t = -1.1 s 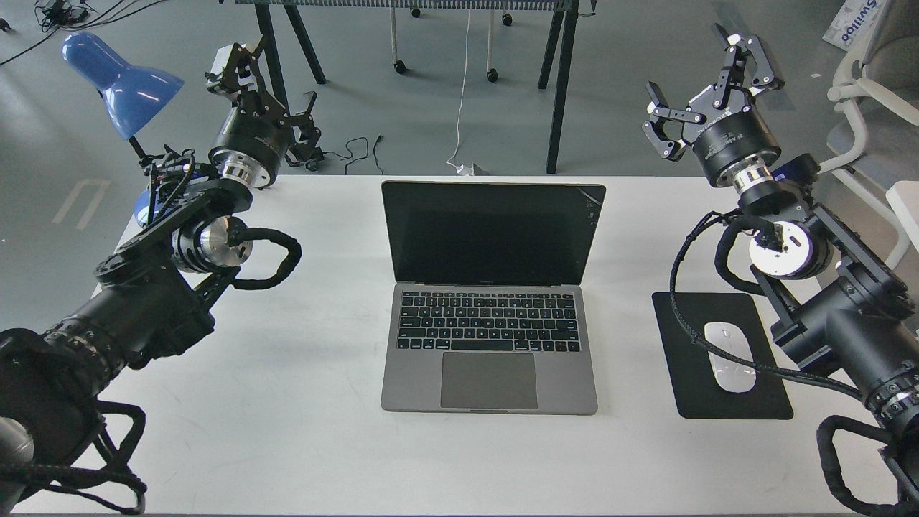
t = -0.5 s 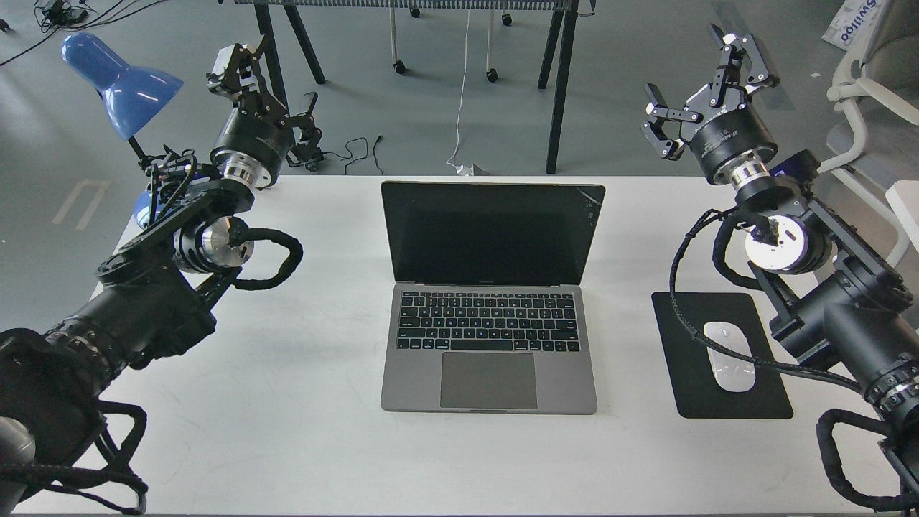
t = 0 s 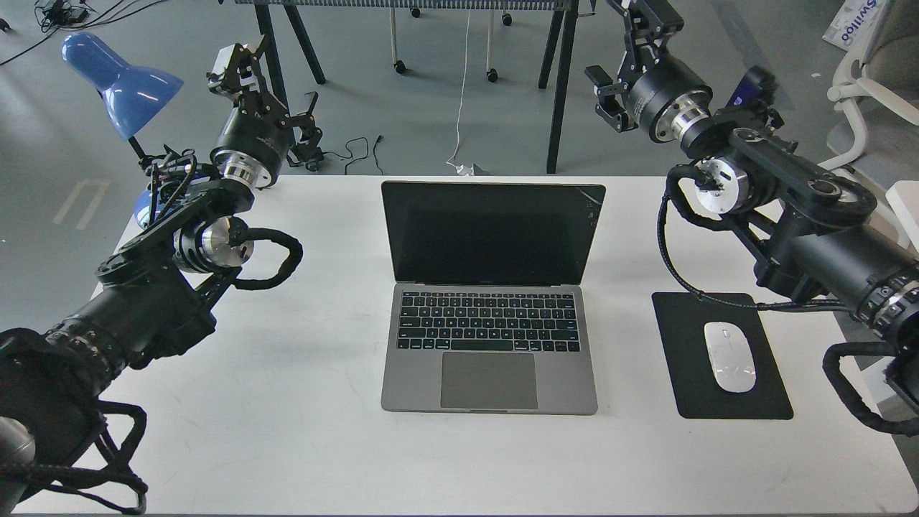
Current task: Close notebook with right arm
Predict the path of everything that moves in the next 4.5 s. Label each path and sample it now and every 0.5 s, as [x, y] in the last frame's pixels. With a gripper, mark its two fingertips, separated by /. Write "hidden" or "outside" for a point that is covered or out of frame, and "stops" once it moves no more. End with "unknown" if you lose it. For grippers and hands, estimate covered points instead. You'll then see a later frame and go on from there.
grey laptop: [491, 296] [491, 296] [491, 297] [491, 309] [491, 338] [490, 342] stops
robot's right gripper: outside/[588, 63] [534, 59]/[548, 113] [509, 86]/[529, 136] [476, 121]/[498, 170] [459, 207]/[480, 255] [459, 291]/[483, 336] [459, 332]/[485, 374] [450, 251]/[471, 297] outside/[580, 59] [692, 9]/[628, 60]

